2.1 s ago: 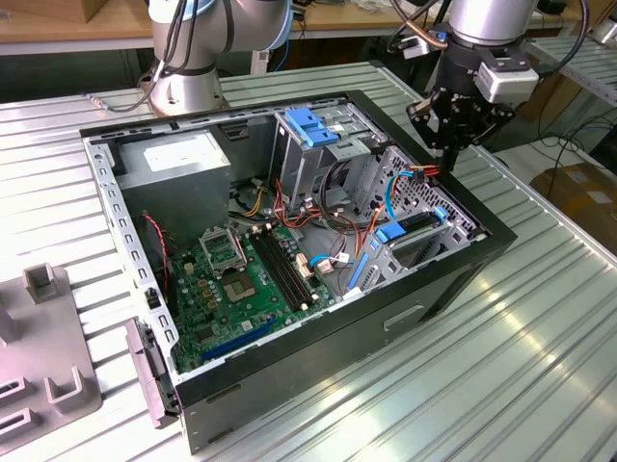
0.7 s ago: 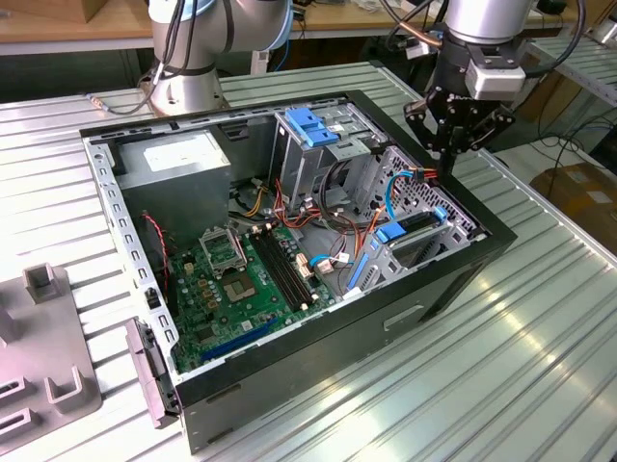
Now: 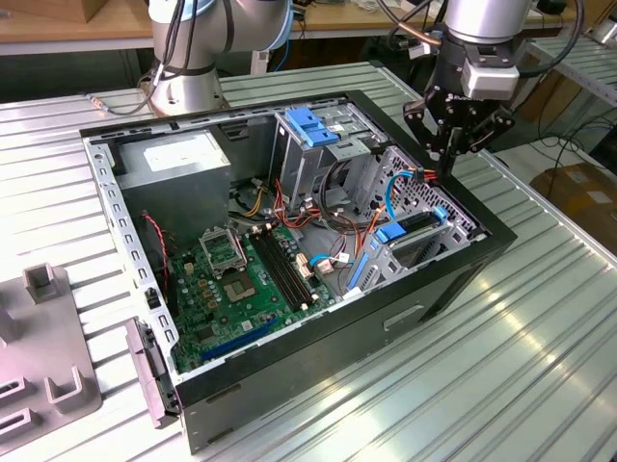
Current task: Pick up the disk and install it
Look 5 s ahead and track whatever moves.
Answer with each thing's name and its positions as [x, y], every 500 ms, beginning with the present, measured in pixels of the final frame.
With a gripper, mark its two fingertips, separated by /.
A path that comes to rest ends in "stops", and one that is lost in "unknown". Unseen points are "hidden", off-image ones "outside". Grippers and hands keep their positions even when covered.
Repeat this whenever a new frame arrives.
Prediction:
red and yellow power cable: [420, 173] [419, 175] [418, 176] [417, 177] [416, 178] [415, 180] [415, 180] stops
gripper: [439, 169]/[444, 169] [438, 170]/[443, 171] [436, 171]/[441, 172] [436, 172]/[441, 173] [436, 175]/[441, 176] [435, 178]/[440, 179] [435, 177]/[440, 179] [434, 177]/[439, 179] [433, 179]/[437, 181] stops

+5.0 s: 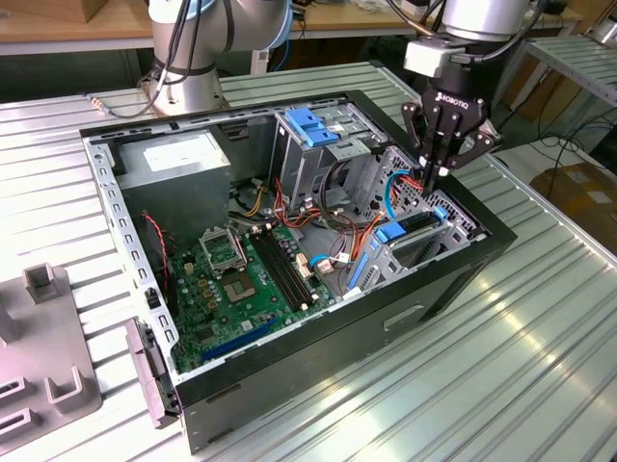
gripper: [430, 182]/[434, 184] [430, 184]/[434, 186] [430, 185]/[434, 187] [432, 188]/[436, 191] [435, 192]/[439, 195] [432, 194]/[436, 196] [432, 197]/[436, 199] [430, 198]/[434, 200] [430, 200]/[434, 203] [428, 202]/[432, 205] [427, 204]/[430, 207]

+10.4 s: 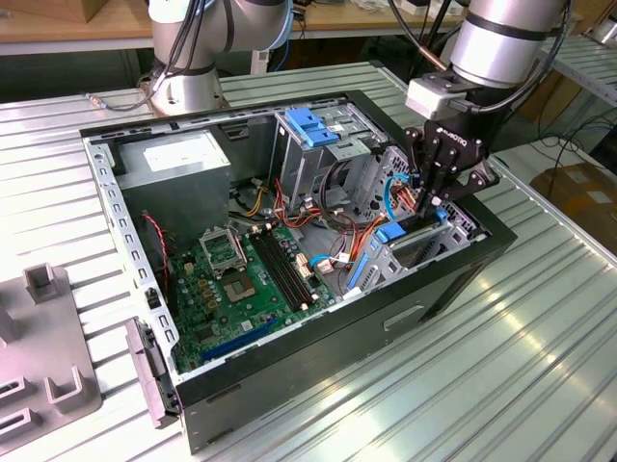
gripper: [423, 207]/[426, 210] [422, 204]/[430, 210] [425, 201]/[431, 207] [428, 203]/[428, 204] [428, 203]/[428, 203] [428, 203]/[429, 203] [435, 193]/[435, 193] [443, 178]/[444, 178] [437, 175]/[437, 175] [436, 174]/[436, 174] [432, 171]/[433, 171]

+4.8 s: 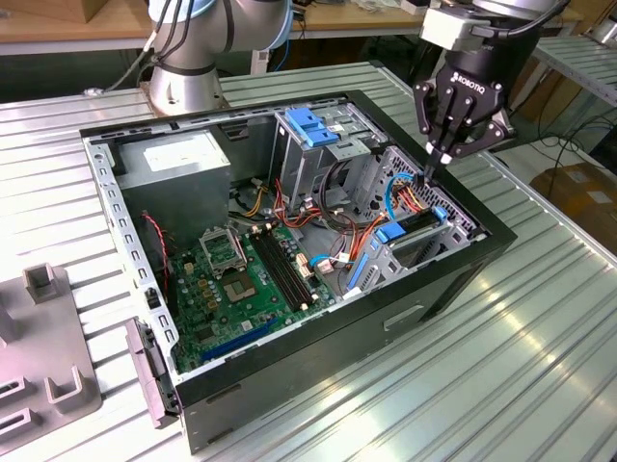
gripper: [435, 173]/[435, 173] [427, 167]/[432, 171] [419, 164]/[431, 172] [415, 168]/[426, 176] [416, 173]/[423, 178] [418, 176]/[422, 178] [420, 185]/[423, 188] [422, 197]/[426, 200] [421, 202]/[425, 205] stops

